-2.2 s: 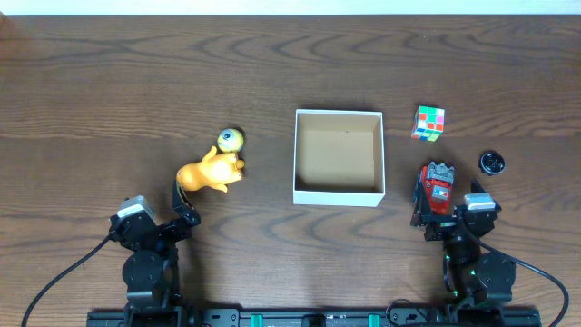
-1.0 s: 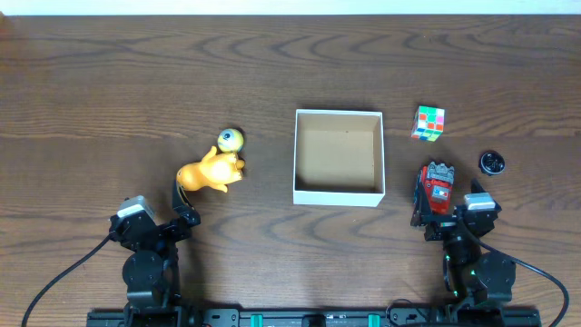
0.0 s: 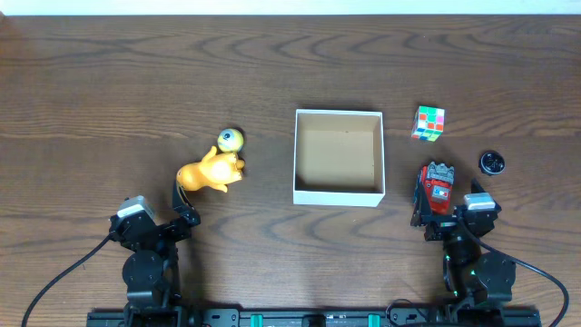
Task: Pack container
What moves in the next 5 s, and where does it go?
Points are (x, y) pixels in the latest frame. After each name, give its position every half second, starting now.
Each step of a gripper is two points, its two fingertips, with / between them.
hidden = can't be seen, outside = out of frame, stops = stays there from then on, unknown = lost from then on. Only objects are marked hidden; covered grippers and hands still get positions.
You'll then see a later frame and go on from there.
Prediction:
robot's right gripper: (420, 183)/(470, 180) (420, 183)/(470, 180) (420, 183)/(470, 180) (420, 183)/(470, 180) (420, 183)/(470, 180) (420, 183)/(470, 180) (440, 173)/(494, 175) (463, 123)/(522, 133) (424, 136)/(472, 141) (421, 154)/(468, 165) (420, 173)/(463, 188)

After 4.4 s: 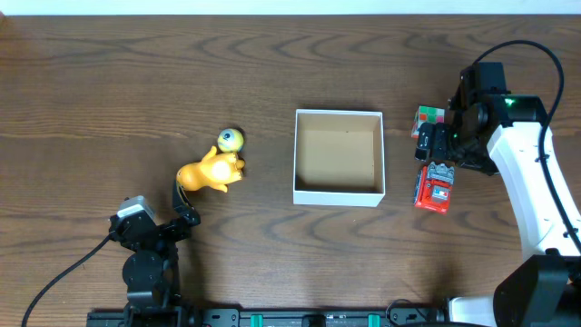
red toy fire truck: (434, 187) (434, 187) (434, 187) (430, 163) (427, 138) (412, 129) (381, 144) (350, 158) (354, 163) (361, 166) (360, 167)
robot's right gripper: (420, 152)/(467, 162) (421, 171)/(465, 185) (417, 182)/(459, 195) (419, 174)/(447, 182) (424, 145)/(452, 153) (379, 85)/(406, 92) (333, 124)/(360, 126) (336, 149)/(362, 150) (345, 157)/(372, 156) stops

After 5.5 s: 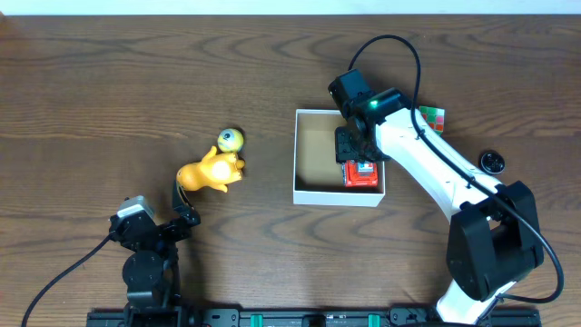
robot's right gripper: (345, 154)/(372, 153) (345, 160)/(371, 159) (340, 161)/(373, 159) (338, 142)/(367, 141) (351, 147)/(352, 147) (356, 168)/(356, 168) (350, 158)/(350, 158) (354, 158)/(354, 158) (356, 161)/(356, 161) stops

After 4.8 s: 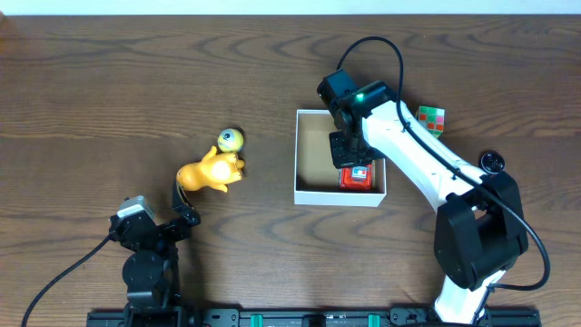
red toy fire truck: (356, 170) (354, 172) (354, 172) (354, 172) (355, 172) (356, 172) (356, 172) (362, 170) (367, 169) stops
robot's right gripper: (355, 161)/(355, 161) (359, 171)/(359, 171) (348, 165)/(348, 165) (347, 172)/(347, 172) (353, 178)/(353, 178) (354, 176)/(354, 176) (331, 160)/(331, 160) (347, 162)/(347, 162) (349, 155)/(349, 155) (347, 162)/(347, 162) (366, 178)/(366, 178)

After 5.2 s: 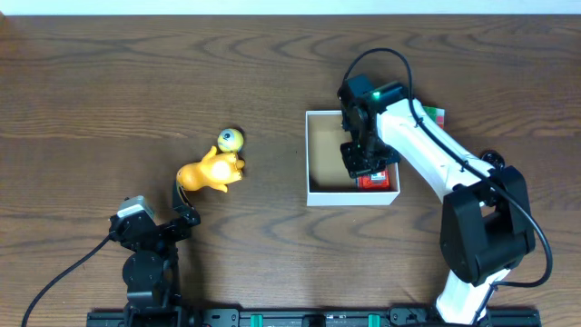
robot's right gripper: (363, 173)/(363, 173) (364, 147)/(364, 147) (377, 156)/(377, 156) (375, 158)/(375, 158) (379, 171)/(379, 171) (369, 150)/(369, 150) (402, 78)/(429, 80) (455, 102)/(485, 111) (428, 105)/(459, 113) (421, 100)/(453, 106) (411, 111)/(436, 116)

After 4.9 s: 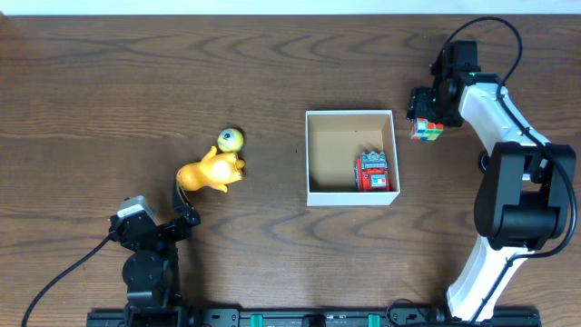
multicolored puzzle cube: (428, 124) (427, 125) (425, 126) (416, 124) (395, 120) (373, 115) (369, 123) (364, 124) (361, 132) stops
robot's right gripper: (411, 110)/(438, 116) (412, 113)/(434, 117) (409, 120)/(437, 123) (414, 118)/(435, 120) (394, 89)/(418, 86) (353, 107)/(375, 97) (356, 127)/(370, 107) (353, 134)/(360, 112) (350, 146)/(360, 115) (344, 131)/(362, 102) (423, 98)/(468, 95)

